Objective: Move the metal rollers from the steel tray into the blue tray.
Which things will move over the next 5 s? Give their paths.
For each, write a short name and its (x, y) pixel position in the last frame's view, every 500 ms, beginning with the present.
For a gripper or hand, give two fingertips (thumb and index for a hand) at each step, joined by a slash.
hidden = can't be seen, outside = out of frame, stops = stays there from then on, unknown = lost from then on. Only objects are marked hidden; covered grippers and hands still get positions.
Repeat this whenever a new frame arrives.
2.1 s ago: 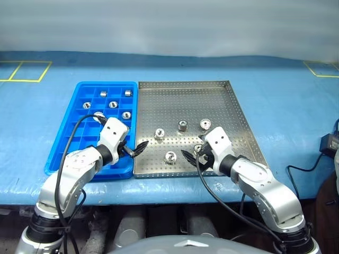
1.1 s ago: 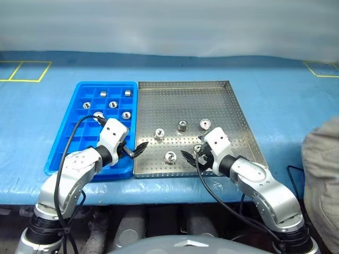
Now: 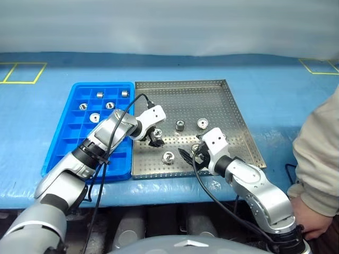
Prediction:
metal roller: (157, 134) (157, 136) (128, 102) (96, 115) (81, 129) hidden (73, 131) (72, 131) (71, 131) (76, 129) hidden
metal roller: (180, 125) (179, 125) (178, 124) (182, 125) (184, 125) (181, 125) (177, 125) (176, 123) (170, 118) (126, 105) hidden
metal roller: (202, 124) (201, 123) (200, 122) (204, 124) (206, 124) (203, 123) (200, 122) (199, 122) (199, 122) (205, 124) (214, 127)
metal roller: (221, 138) hidden (218, 137) (221, 139) (223, 140) (221, 138) (218, 137) (218, 136) (217, 136) (221, 139) (230, 143)
metal roller: (197, 149) (195, 148) hidden hidden hidden hidden (194, 148) (194, 148) (193, 148) hidden (206, 151)
left gripper: (165, 143)/(154, 128) (161, 141)/(157, 132) (133, 105)/(123, 99) (102, 117)/(90, 114) (96, 118)/(78, 116) (147, 98)/(118, 93) (183, 117)/(165, 111) (185, 123)/(170, 118) (177, 118)/(166, 115) (127, 110)/(113, 109) (103, 131)/(86, 131)
right gripper: (178, 148)/(196, 135) (179, 148)/(197, 136) (165, 150)/(183, 135) (158, 152)/(175, 136) (157, 154)/(174, 138) (167, 154)/(184, 139) (171, 154)/(189, 139) (171, 153)/(189, 139) (168, 153)/(186, 139) (154, 156)/(170, 139) (145, 164)/(158, 143)
human hand: (306, 237)/(291, 228) (304, 230)/(289, 221) (302, 228)/(288, 217) (305, 233)/(289, 225) (307, 235)/(290, 228) (304, 231)/(290, 222) (302, 226)/(288, 216) (301, 225)/(287, 215) (301, 223)/(286, 213) (293, 228)/(283, 216) (305, 242)/(290, 235)

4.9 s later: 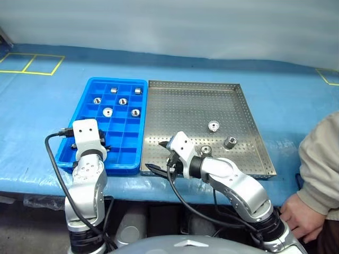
metal roller: hidden hidden (77, 128) (73, 130) (71, 132) (75, 129) (96, 120) (103, 117) (98, 119) (92, 122) (79, 128)
metal roller: hidden hidden (86, 144) (84, 146) (82, 147) hidden (104, 136) (111, 133) (106, 135) (101, 138) (89, 143)
metal roller: hidden hidden (170, 158) (167, 158) (163, 160) (129, 115) hidden hidden hidden hidden (69, 161)
metal roller: (213, 126) (215, 127) (207, 124) (201, 123) (199, 122) (202, 123) (221, 129) (228, 132) (223, 130) (217, 128) (205, 124)
metal roller: (230, 142) (231, 143) (224, 140) (219, 137) (217, 137) (220, 138) (237, 147) (244, 150) (239, 147) (237, 146) hidden
metal roller: (206, 151) (207, 152) (200, 150) (195, 148) (194, 148) hidden (212, 154) (218, 156) (214, 154) (210, 153) (200, 150)
left gripper: (102, 132)/(88, 132) (106, 124)/(76, 127) (154, 142)/(132, 134) (172, 168)/(164, 150) (168, 167)/(164, 156) (136, 115)/(123, 112) (87, 134)/(74, 134) (87, 136)/(74, 136) (90, 134)/(72, 135) (112, 119)/(79, 121) (175, 130)/(152, 118)
right gripper: (145, 164)/(158, 143) (145, 164)/(159, 143) (165, 163)/(182, 147) (173, 162)/(193, 150) (168, 159)/(188, 146) (156, 153)/(172, 137) (139, 161)/(152, 139) (138, 166)/(149, 143) (141, 161)/(154, 140) (157, 146)/(175, 131) (188, 120)/(215, 114)
human hand: (305, 242)/(290, 234) (305, 243)/(291, 236) (301, 233)/(286, 223) (296, 227)/(281, 215) (295, 224)/(282, 215) (297, 229)/(286, 223) (309, 247)/(295, 240) (315, 253)/(299, 245) (310, 252)/(299, 246) (305, 247)/(294, 239) (299, 233)/(288, 227)

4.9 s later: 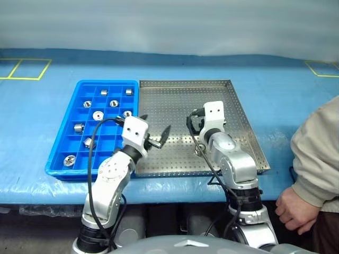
metal roller: (79, 128) (77, 129) (77, 129) (81, 128) (98, 120) (115, 114) (121, 112) (96, 120) (74, 132) stops
metal roller: (89, 143) (88, 144) (88, 144) (91, 143) (106, 135) (121, 129) (126, 128) (105, 136) (84, 147) stops
metal roller: (69, 161) (68, 162) (68, 162) (68, 163) hidden (108, 139) hidden (84, 152) (65, 166) stops
metal roller: (205, 124) (204, 123) (201, 123) (182, 110) (153, 109) (144, 113) (147, 117) (127, 123) (106, 130) stops
metal roller: hidden hidden (223, 138) hidden (247, 152) (256, 159) (262, 162) hidden (218, 137) (218, 137) (185, 126)
metal roller: (200, 150) (199, 149) (199, 149) (202, 150) (215, 156) (228, 162) hidden (214, 155) (195, 149) stops
left gripper: (171, 125)/(147, 114) (194, 149)/(173, 133) (190, 148)/(168, 132) (171, 130)/(147, 121) (135, 128)/(106, 126) (122, 127)/(92, 128) (135, 125)/(107, 122) (173, 135)/(148, 124) (189, 143)/(167, 128) stops
right gripper: (188, 120)/(215, 113) (192, 120)/(218, 116) (195, 125)/(208, 122) (177, 110)/(189, 107) (148, 110)/(160, 105) (137, 115)/(151, 109) (157, 112)/(171, 102) (202, 115)/(226, 111) (208, 132)/(233, 129) (208, 133)/(232, 130) (207, 135)/(230, 131)
human hand: (299, 233)/(288, 227) (299, 231)/(287, 225) (299, 230)/(287, 224) (301, 232)/(289, 226) (313, 242)/(299, 232) outside outside (293, 88)/(283, 88) (210, 132)/(203, 126) (219, 134)/(209, 131) (189, 132)/(179, 124)

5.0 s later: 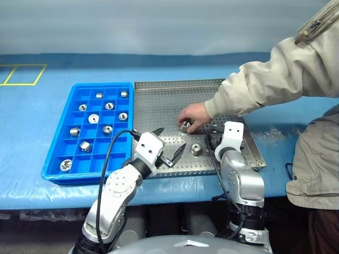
metal roller: (75, 132) (78, 130) (81, 128) (84, 127) (87, 125) (99, 120) (114, 114) (96, 121) (78, 130) (72, 133) (75, 131)
metal roller: (85, 147) (88, 145) (91, 143) (93, 142) (96, 140) (107, 135) (120, 130) (104, 137) (88, 145) (83, 148) (86, 147)
metal roller: (66, 166) (69, 163) (71, 161) (74, 159) (77, 157) (88, 150) (101, 143) (85, 152) (68, 163) (63, 167) (65, 165)
metal roller: (107, 130) (110, 129) (113, 127) (116, 126) (119, 125) (130, 123) (143, 120) (127, 123) (110, 129) (105, 131) (107, 129)
metal roller: (185, 126) (188, 126) (190, 127) (186, 122) (172, 111) (162, 120) (154, 134) hidden (119, 148) stops
metal roller: (196, 149) (199, 150) (201, 150) (202, 150) hidden hidden (228, 163) (213, 156) (199, 150) (195, 149) (190, 136)
left gripper: (186, 143)/(164, 128) (180, 141)/(157, 127) (173, 138)/(150, 127) (166, 136)/(142, 126) (157, 131)/(130, 125) (151, 134)/(123, 128) (145, 138)/(116, 133) (162, 137)/(136, 128) (176, 141)/(154, 128) (184, 158)/(164, 142) (178, 155)/(158, 141)
right gripper: (207, 135)/(230, 131) (196, 130)/(220, 126) (186, 124)/(209, 121) (179, 120)/(195, 117) (166, 112)/(178, 107) (156, 121)/(168, 116) (147, 135)/(160, 129) (175, 126)/(194, 120) (186, 135)/(207, 128) (187, 148)/(203, 143) (185, 137)/(196, 132)
human hand: (189, 132)/(179, 124) (231, 142)/(223, 131) (274, 152)/(267, 138) (292, 158)/(286, 143) (296, 161)/(290, 146) (309, 174)/(304, 158) (324, 190)/(320, 173) (306, 172)/(301, 156) (287, 154)/(280, 139) (282, 149)/(274, 135) (284, 151)/(277, 137)

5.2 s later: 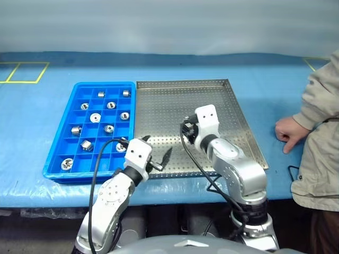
metal roller: (76, 130) (97, 120) (125, 111) (138, 108) (148, 107) (143, 108) (130, 110) (124, 111) (118, 113) (115, 114) (112, 114)
metal roller: (87, 146) (105, 136) (129, 127) (142, 125) (151, 123) (151, 117) (157, 89) hidden (235, 136) (242, 149) (239, 153)
metal roller: (67, 164) (85, 151) (110, 138) (122, 133) (131, 130) (127, 132) (115, 135) (109, 138) (104, 140) (101, 141) (99, 142)
metal roller: (109, 129) (128, 123) hidden hidden hidden hidden (157, 117) (169, 125) (190, 137) (198, 142) hidden
metal roller: (121, 147) (138, 141) hidden hidden hidden hidden (163, 137) (158, 138) (154, 138) (152, 138) (149, 139)
metal roller: (186, 127) (150, 123) (140, 133) (148, 136) (155, 140) (154, 145) (144, 146) (139, 147) (135, 148) (133, 148) (131, 149)
left gripper: (172, 147)/(150, 135) (145, 151)/(117, 145) (136, 151)/(106, 151) (137, 153)/(108, 151) (139, 153)/(111, 149) (144, 151)/(118, 146) (148, 149)/(121, 144) (149, 149)/(122, 143) (150, 150)/(123, 143) (151, 149)/(125, 141) (153, 147)/(126, 138)
right gripper: (182, 129)/(193, 123) (146, 128)/(156, 119) (137, 137)/(147, 128) (145, 140)/(154, 131) (151, 143)/(162, 133) (152, 146)/(168, 131) (152, 147)/(168, 132) (152, 147)/(169, 133) (153, 148)/(170, 133) (153, 146)/(170, 132) (151, 140)/(170, 127)
human hand: (286, 152)/(278, 138) (307, 171)/(301, 156) (323, 195)/(322, 179) (244, 142)/(243, 131) (175, 105)/(174, 98) (150, 117)/(147, 114) (151, 102)/(150, 103) (182, 130)/(177, 120) (221, 139)/(213, 130) (255, 153)/(247, 142) (286, 149)/(283, 133)

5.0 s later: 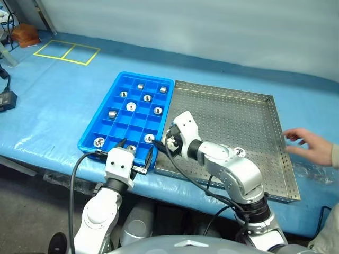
metal roller: (112, 114) (101, 118) (97, 120) (101, 119) (123, 111) (138, 108) (135, 109) (131, 109) (102, 119) (78, 130) (68, 136)
metal roller: (239, 153) hidden hidden hidden (247, 160) (261, 169) (259, 167) (257, 165) hidden (207, 140) (200, 137)
metal roller: (99, 142) (89, 148) (85, 151) (89, 148) (109, 138) (122, 133) (119, 134) (117, 135) (90, 148) (68, 162) (60, 170)
metal roller: hidden (186, 139) (177, 129) (164, 114) (145, 109) (154, 110) (156, 115) (157, 120) (131, 125) (110, 132) (101, 135)
metal roller: (149, 139) (140, 141) (137, 141) (141, 141) (158, 138) (169, 137) (167, 137) (165, 138) (141, 141) (122, 146) (115, 149)
metal roller: (131, 149) hidden hidden hidden (139, 147) (150, 144) (148, 145) (146, 145) hidden (105, 161) (97, 166)
left gripper: (153, 147)/(126, 138) (156, 143)/(130, 135) (153, 144)/(127, 136) (147, 145)/(120, 138) (141, 146)/(113, 141) (144, 143)/(116, 139) (148, 142)/(121, 136) (152, 141)/(126, 133) (166, 140)/(142, 128) (179, 135)/(158, 120) (190, 131)/(172, 117)
right gripper: (151, 140)/(170, 127) (169, 132)/(188, 123) (166, 130)/(182, 122) (159, 118)/(170, 111) (142, 113)/(151, 105) (150, 114)/(160, 106) (161, 111)/(174, 102) (172, 108)/(187, 98) (198, 114)/(221, 109) (212, 128)/(235, 125) (216, 137)/(238, 135)
human hand: (286, 149)/(283, 133) (271, 124)/(289, 114) (266, 121)/(283, 111) (272, 125)/(290, 115) (299, 142)/(318, 133) (317, 156)/(338, 149) (313, 152)/(334, 145) (310, 149)/(330, 142) (277, 128)/(291, 115) (252, 117)/(258, 98) (235, 106)/(247, 94)

